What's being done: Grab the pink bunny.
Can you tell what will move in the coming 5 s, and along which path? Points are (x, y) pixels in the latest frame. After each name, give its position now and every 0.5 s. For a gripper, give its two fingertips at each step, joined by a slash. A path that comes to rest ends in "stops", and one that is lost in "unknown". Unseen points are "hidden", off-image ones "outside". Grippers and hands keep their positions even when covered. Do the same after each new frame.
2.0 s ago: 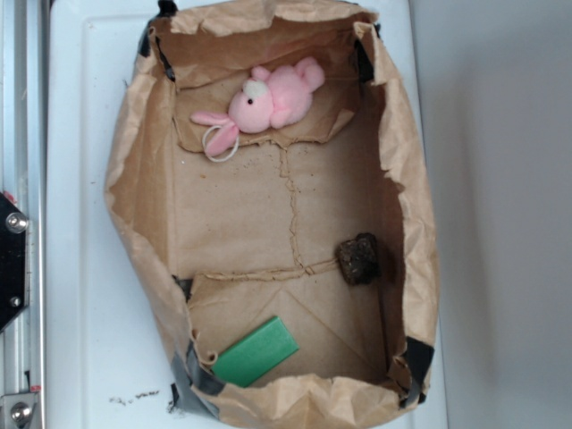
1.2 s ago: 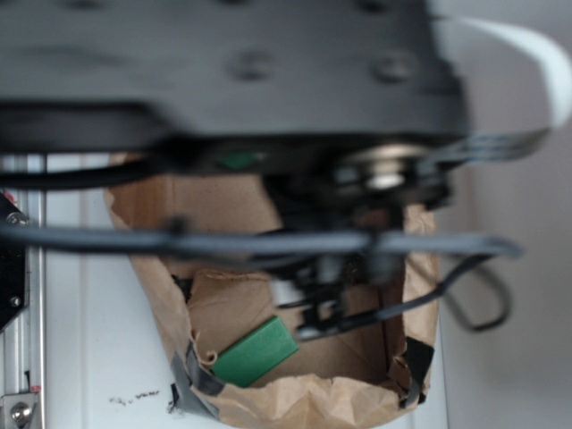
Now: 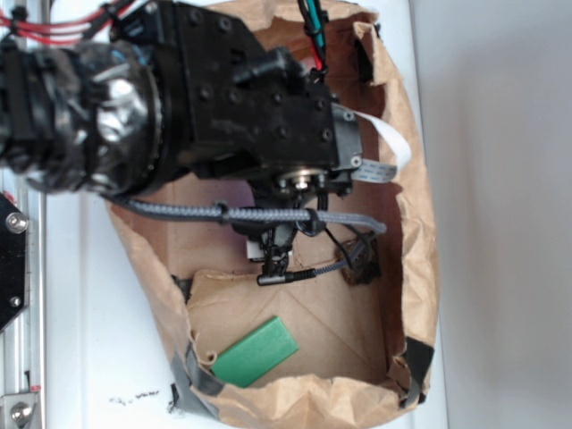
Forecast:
pink plush bunny: (265, 101) (265, 101) (265, 101) (265, 101) (265, 101) (265, 101) (265, 101) (265, 101) (261, 117) (253, 154) (251, 170)
robot's right gripper: (279, 141)/(288, 223) (279, 141)/(288, 222) (276, 120)/(289, 203) (285, 62)/(305, 148) (295, 55)/(323, 133) (302, 73)/(324, 148) (315, 86)/(332, 154) (320, 102)/(329, 143) (313, 107)/(321, 144) (295, 141)/(301, 169) (289, 157)/(293, 186)

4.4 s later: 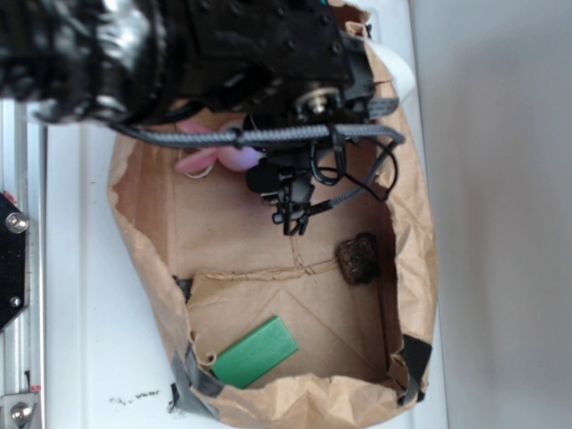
pink plush bunny: (254, 148) (251, 170) (251, 170) (251, 170) (251, 170) (251, 170) (248, 171) (250, 171) (250, 171) (268, 152) (265, 132)
robot's right gripper: (295, 133)/(302, 164) (277, 162)/(281, 190) (312, 141)/(317, 179) (315, 103)/(323, 180) (306, 102)/(313, 184) (307, 95)/(313, 173) (281, 127)/(287, 202) (266, 141)/(271, 214) (266, 146)/(271, 204) (280, 118)/(288, 183) (280, 106)/(293, 181)

